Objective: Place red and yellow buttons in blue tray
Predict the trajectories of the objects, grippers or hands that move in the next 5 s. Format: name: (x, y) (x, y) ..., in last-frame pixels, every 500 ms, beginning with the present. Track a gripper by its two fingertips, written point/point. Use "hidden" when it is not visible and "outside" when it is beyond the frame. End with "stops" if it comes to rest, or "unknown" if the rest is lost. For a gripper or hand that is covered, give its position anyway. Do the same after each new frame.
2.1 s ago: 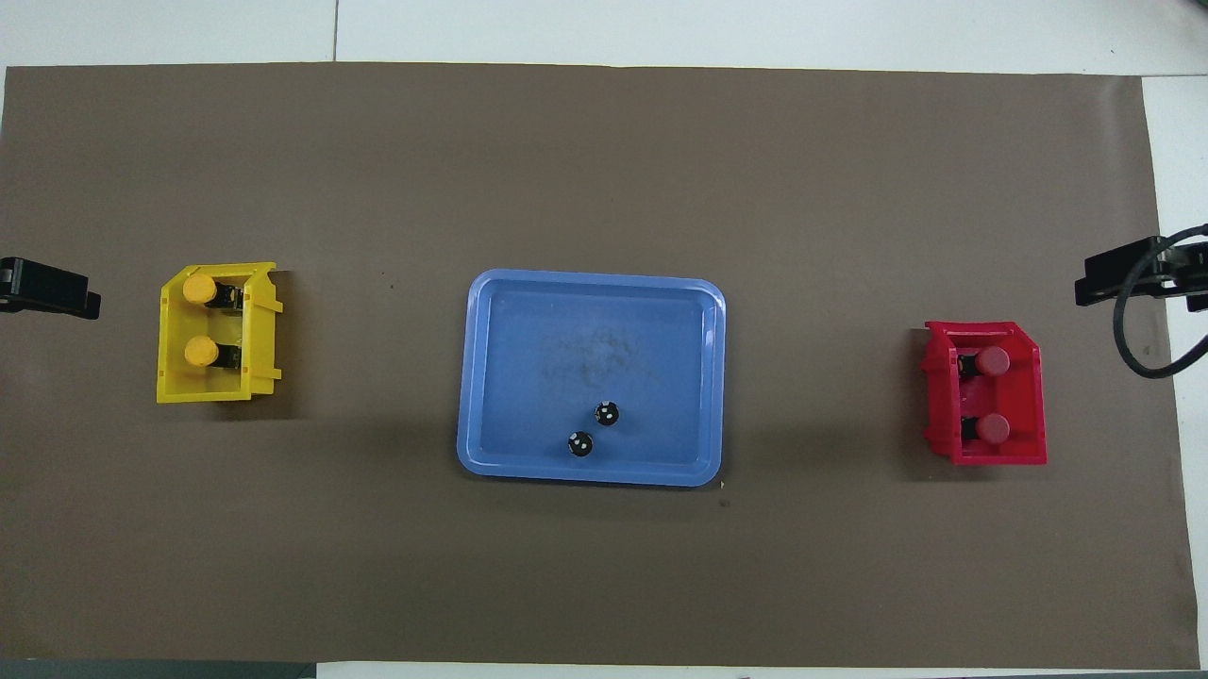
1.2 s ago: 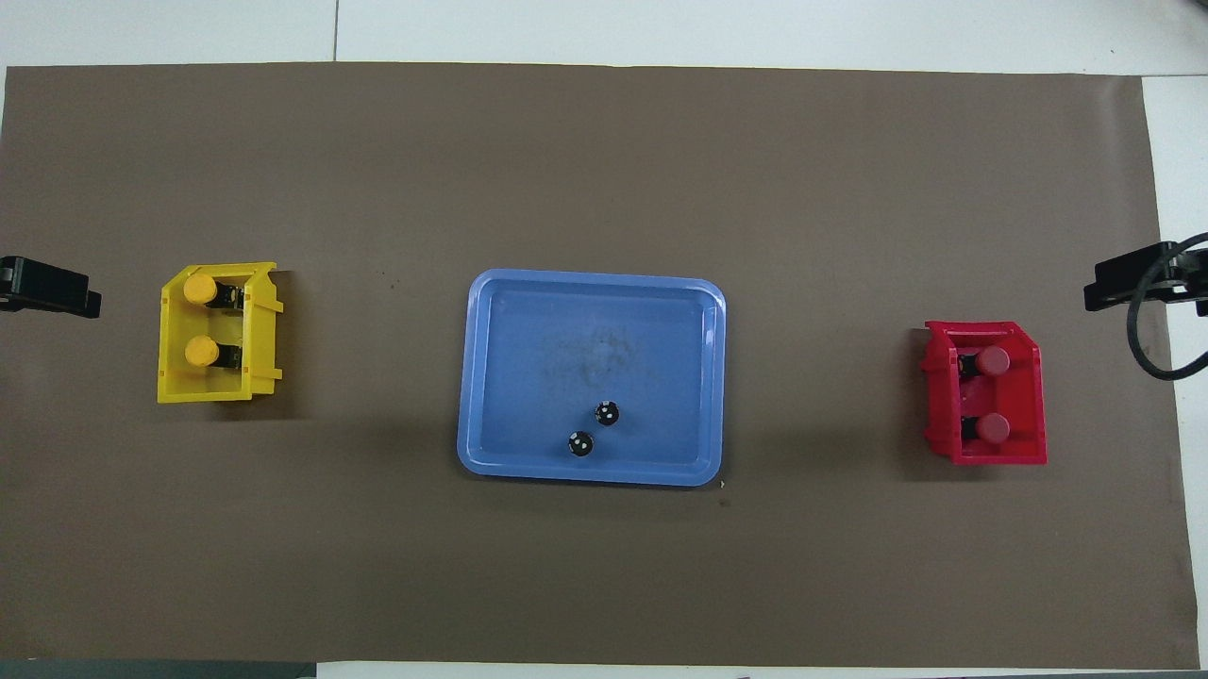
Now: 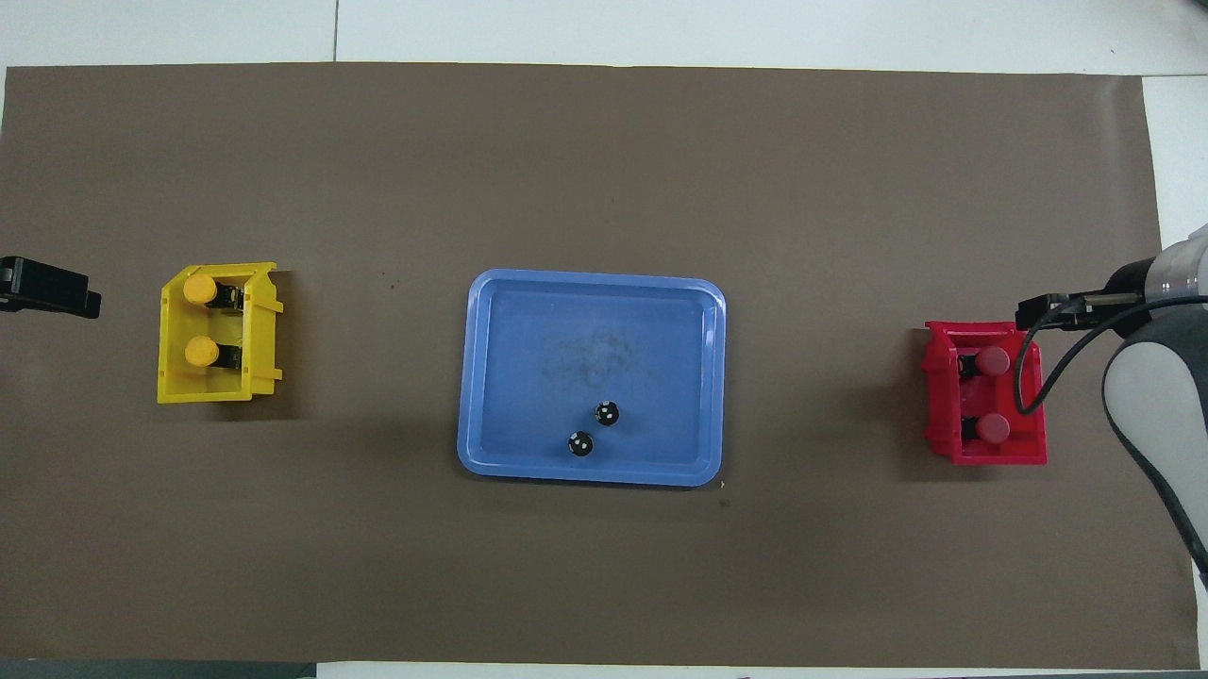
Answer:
red button: (987, 362) (987, 362) (987, 362) (987, 362) (987, 362) (991, 337) (883, 296) (715, 281) hidden hidden (602, 339)
robot's left gripper: (84, 304)/outside (84, 304)/outside (84, 304)/outside (84, 304)/outside (84, 304)/outside (90, 288)/outside (187, 295)/(120, 296) (206, 280)/(150, 281) (213, 280)/(159, 281) (225, 280)/(172, 281) (216, 280)/(185, 281)
robot's right gripper: (1077, 318)/(1020, 318) (1037, 325)/(983, 326) (1020, 337)/(969, 338) (1017, 348)/(967, 350) (1010, 357)/(966, 358) (1033, 341)/(1000, 343) (938, 269)/(899, 270) (654, 311)/(620, 309) (611, 337)/(580, 335) (621, 332)/(582, 329) (820, 254)/(735, 248)

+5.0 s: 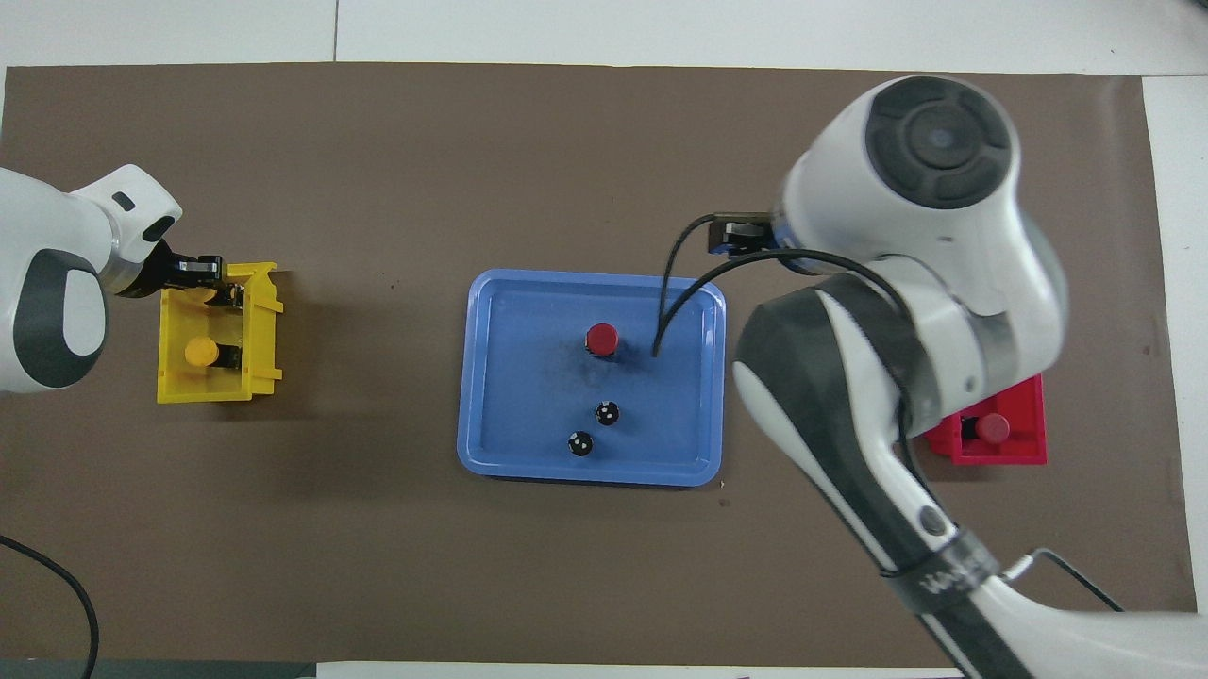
yellow button: (209, 292) (235, 249) (452, 290) (525, 327) (543, 334) stops
robot's left gripper: (217, 280)/(186, 281) (216, 230)/(178, 234) (466, 272)/(433, 280) (532, 313)/(502, 320) (552, 316)/(519, 324) (541, 292)/(468, 312) (291, 268)/(201, 270) (133, 279)/(40, 273) (126, 286)/(34, 282) (145, 315)/(70, 312) (208, 350)/(160, 348)
robot's right gripper: (818, 254)/(733, 248) (1005, 347)/(923, 348) (1032, 377)/(967, 379) (1020, 392)/(963, 393) (1021, 399)/(967, 401) (1019, 405)/(967, 406) (1018, 407)/(967, 408) (1024, 410)/(973, 411) (1021, 413)/(971, 414) (1016, 419)/(969, 420) (1006, 420)/(975, 421)

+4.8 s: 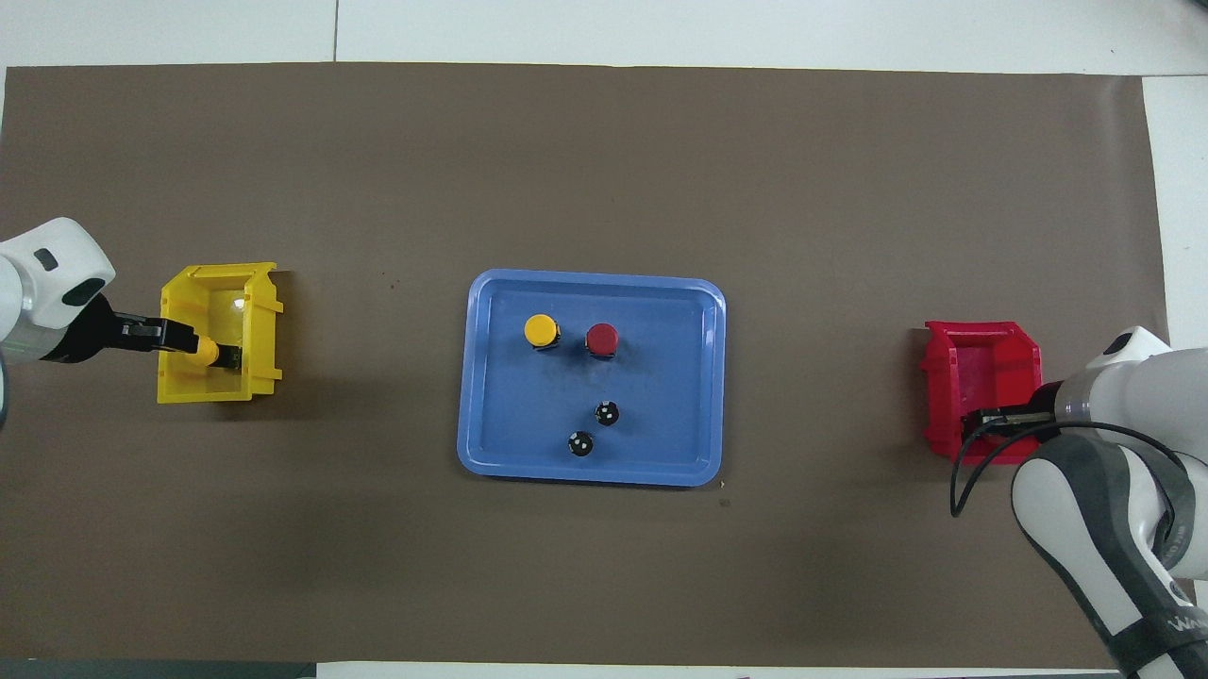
red button: (987, 428) (997, 409) (966, 313) hidden hidden hidden (683, 339) stops
yellow button: (209, 353) (210, 353) (211, 351) (169, 329) (149, 314) (225, 307) (398, 309) (489, 325) (512, 333) (508, 338) (501, 339)
robot's left gripper: (187, 340)/(133, 338) (221, 356)/(174, 354) (213, 354)/(184, 352) (173, 326)/(140, 324) (99, 307)/(61, 305) (198, 300)/(160, 300) (409, 309)/(375, 314) (495, 336)/(464, 341) (511, 338)/(482, 343) (523, 332)/(463, 342) (519, 332)/(465, 341)
robot's right gripper: (1009, 421)/(972, 422) (1033, 401)/(1000, 403) (1003, 302)/(964, 306) (726, 307)/(692, 308) (702, 323)/(671, 324) (704, 335)/(671, 336) (798, 271)/(717, 264) (1046, 270)/(945, 262) (1190, 296)/(1082, 289) outside/(1103, 302) (1203, 303)/(1096, 303)

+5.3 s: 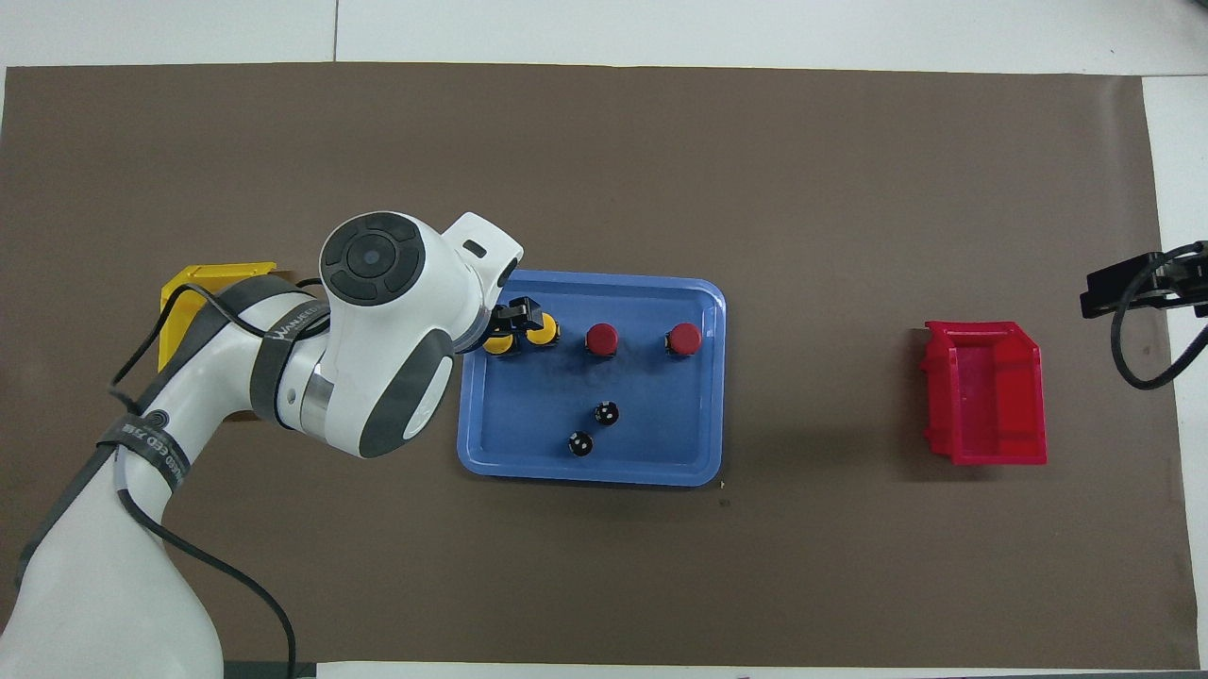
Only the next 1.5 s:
robot's left gripper: (517, 325)/(449, 338) (432, 317)/(352, 325) (219, 272)/(130, 270) (97, 286)/outside

